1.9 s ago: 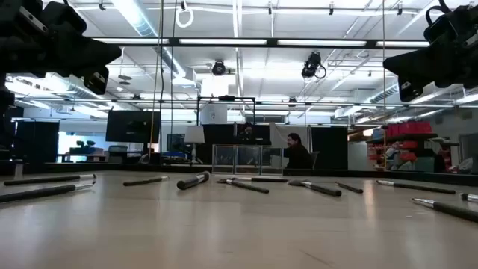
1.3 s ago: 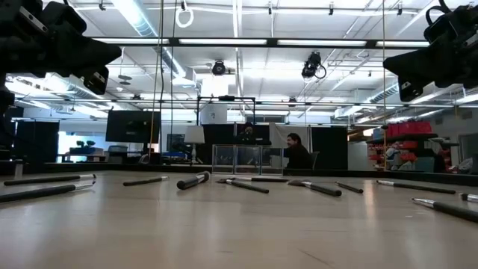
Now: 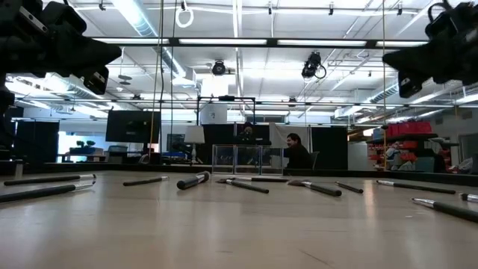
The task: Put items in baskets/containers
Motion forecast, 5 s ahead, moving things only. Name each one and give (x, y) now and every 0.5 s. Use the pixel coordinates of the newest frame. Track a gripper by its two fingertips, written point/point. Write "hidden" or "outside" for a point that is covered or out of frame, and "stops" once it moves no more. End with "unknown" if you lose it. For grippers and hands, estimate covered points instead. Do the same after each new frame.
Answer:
fluffy black makeup brush: (314, 188) (314, 188) (314, 188) (314, 188) (314, 188) (304, 180) (290, 171) (281, 113) (268, 52) (257, 19) (254, 13)
small thin makeup brush: (349, 187) (348, 187) (348, 187) (347, 187) (347, 187) (344, 186) (340, 184) (328, 184) (324, 185) (327, 185) (328, 185)
long black makeup brush: (259, 179) (259, 179) (259, 179) (259, 179) (259, 179) (264, 180) (269, 180) stops
robot's left gripper: (120, 53)/(118, 51) (120, 52)/(118, 51) (120, 52)/(118, 51) (120, 52)/(118, 51) (120, 53)/(118, 51) (120, 53)/(118, 51) (120, 53)/(118, 51) (120, 52)/(118, 51) (135, 50)/(134, 48) (182, 61)/(175, 45) (252, 36)/(247, 18)
robot's right gripper: (385, 56)/(383, 57) (383, 9)/(382, 11) (337, 70)/(337, 73) (304, 130)/(313, 144) (300, 186)/(316, 188) (313, 199)/(317, 198) (297, 182)/(297, 182) (254, 87)/(254, 88) (264, 37)/(264, 37) outside outside

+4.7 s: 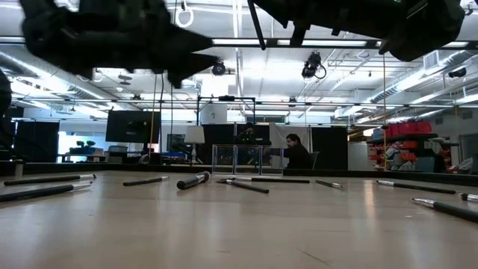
fluffy black makeup brush: (254, 12) (255, 14) (255, 16) (256, 50) (257, 96) (258, 120) (247, 133) (251, 149) (249, 152) stops
robot's left gripper: (222, 58)/(217, 41) (255, 22)/(251, 6) (257, 7)/(256, 5) (255, 64)/(255, 63) (260, 99)/(261, 99) (260, 122)/(261, 122) (246, 136)/(247, 136) (246, 141)/(249, 141) (243, 132)/(248, 130) (252, 95)/(253, 92) (255, 102)/(254, 99)
robot's right gripper: outside outside outside (272, 16)/(275, 25) (286, 30)/(288, 39) (287, 27)/(289, 35) (287, 27)/(289, 35) (287, 27)/(289, 35) (290, 44)/(292, 52) (369, 135)/(375, 141) (391, 176)/(402, 176)

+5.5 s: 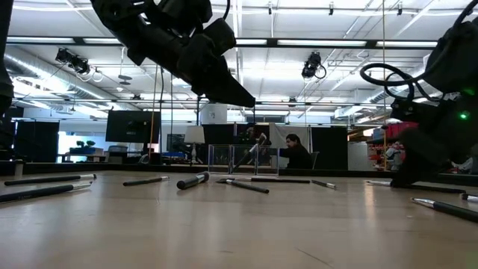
slim black makeup brush: (415, 187) (408, 186) (332, 42) hidden hidden (297, 13) (233, 75) (223, 111) (221, 125) (219, 133) (227, 145)
robot's left gripper: (254, 103)/(253, 100) (259, 94)/(258, 91) (275, 39)/(272, 33) outside outside outside (232, 79)/(233, 79) (229, 115)/(230, 115) (226, 122)/(227, 122) (225, 126)/(226, 126) (230, 115)/(236, 115)
robot's right gripper: (405, 195)/(408, 194) (385, 183)/(385, 183) (323, 33)/(323, 33) outside outside (307, 5)/(306, 11) (309, 42)/(311, 50) (307, 45)/(309, 52) (307, 45)/(309, 52) (307, 45)/(309, 52) (307, 50)/(309, 56)

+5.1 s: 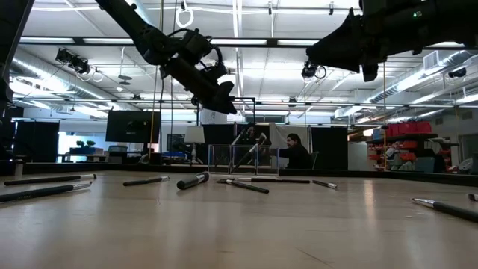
black brush with silver ferrule: (477, 198) (477, 198) (477, 198) (475, 199) (462, 198) (422, 190) (410, 177) (398, 164) (381, 134) (344, 39) (319, 3)
robot's left gripper: (229, 112)/(236, 112) (235, 119)/(239, 119) (246, 115)/(249, 115) (245, 115)/(249, 116) (245, 115)/(249, 115) (245, 115)/(249, 116) (245, 115)/(249, 115) (245, 115)/(249, 115) (262, 89)/(260, 85) outside outside
robot's right gripper: (307, 53)/(310, 60) (331, 103)/(331, 112) outside outside outside (394, 192)/(395, 192) (395, 195)/(401, 193) (397, 203)/(397, 203) (361, 124)/(361, 124) outside outside

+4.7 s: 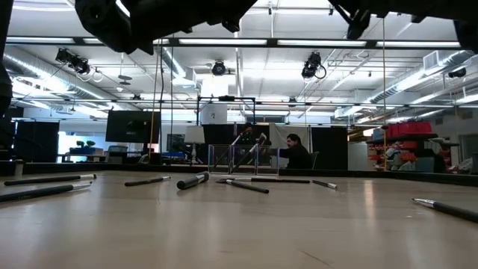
black brush with silver ferrule: (329, 2) (312, 5) (301, 7) (283, 38) (277, 91) (277, 90) (274, 98) (269, 123) (266, 139) (268, 149) (270, 154)
robot's left gripper: outside outside outside (277, 17)/(277, 16) (282, 52)/(282, 51) (275, 47)/(275, 45) (213, 95)/(212, 95) (200, 119)/(200, 119) (201, 117)/(201, 117) (201, 117)/(201, 117) (202, 113)/(201, 110)
robot's right gripper: outside outside outside (288, 29)/(289, 38) (269, 71)/(275, 78) (268, 90)/(269, 91) (269, 86)/(269, 87) (265, 115)/(266, 116) (263, 130)/(266, 132) (270, 126)/(279, 133) (267, 92)/(272, 96)

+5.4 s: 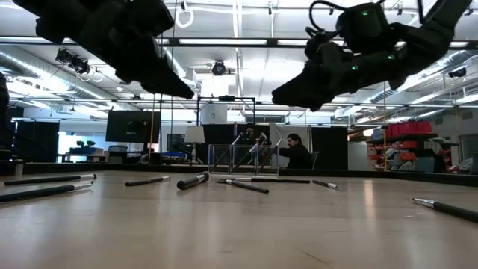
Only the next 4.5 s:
thick black makeup brush: (193, 180) (193, 180) (191, 180) (184, 175) (212, 137) (243, 103) (238, 111) (251, 109) (265, 106) (269, 108)
slim black makeup brush: (148, 181) (148, 181) (147, 181) (142, 180) (131, 179) stops
robot's left gripper: (194, 93)/(190, 88) (193, 132)/(201, 120) (189, 182)/(202, 183) (193, 187)/(196, 188) (224, 138)/(226, 137) (253, 79)/(254, 78) (242, 107)/(243, 106) (257, 106)/(258, 105) (276, 98)/(277, 98) (275, 101)/(277, 101)
robot's right gripper: (273, 95)/(273, 101) (280, 90)/(278, 98) (279, 88)/(277, 96) (279, 91)/(277, 97) (278, 92)/(277, 99) (278, 97)/(277, 103) (275, 96)/(276, 101) (275, 102)/(279, 108) (273, 86)/(278, 94) (277, 92)/(278, 93)

